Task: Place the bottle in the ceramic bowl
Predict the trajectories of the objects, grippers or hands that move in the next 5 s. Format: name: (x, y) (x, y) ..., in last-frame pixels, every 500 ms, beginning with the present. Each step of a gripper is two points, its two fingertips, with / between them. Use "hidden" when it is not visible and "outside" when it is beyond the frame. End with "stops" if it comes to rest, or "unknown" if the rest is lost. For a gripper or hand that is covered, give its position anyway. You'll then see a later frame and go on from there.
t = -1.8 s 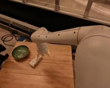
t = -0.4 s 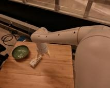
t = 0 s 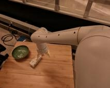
small white-labelled bottle: (36, 61) (36, 61) (36, 61) (36, 61) (36, 61) (36, 61) (36, 61) (36, 61) (36, 61) (36, 58) (35, 55)
robot's right gripper: (39, 58)/(49, 57) (39, 59)/(49, 58) (38, 61)/(48, 59) (32, 55)/(42, 55) (33, 55)/(43, 55) (34, 56)/(44, 57) (32, 58)/(41, 58) (32, 59)/(41, 60) (35, 60)/(39, 60) (37, 60)/(37, 60) (37, 57)/(38, 57)

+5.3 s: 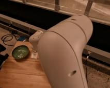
small white-labelled bottle: (35, 53) (29, 46) (23, 45) (19, 49) (17, 50) (19, 51) (16, 50) (15, 49) (15, 49) (15, 49) (16, 50)
robot's right gripper: (36, 52)/(37, 52) (29, 45)/(30, 45) (24, 44)/(25, 44) (18, 49)/(19, 49) (17, 49)/(17, 49) (19, 50)/(19, 50) (15, 49)/(16, 49) (15, 49)/(16, 49) (15, 49)/(16, 49) (14, 49)/(16, 49) (11, 49)/(19, 48)

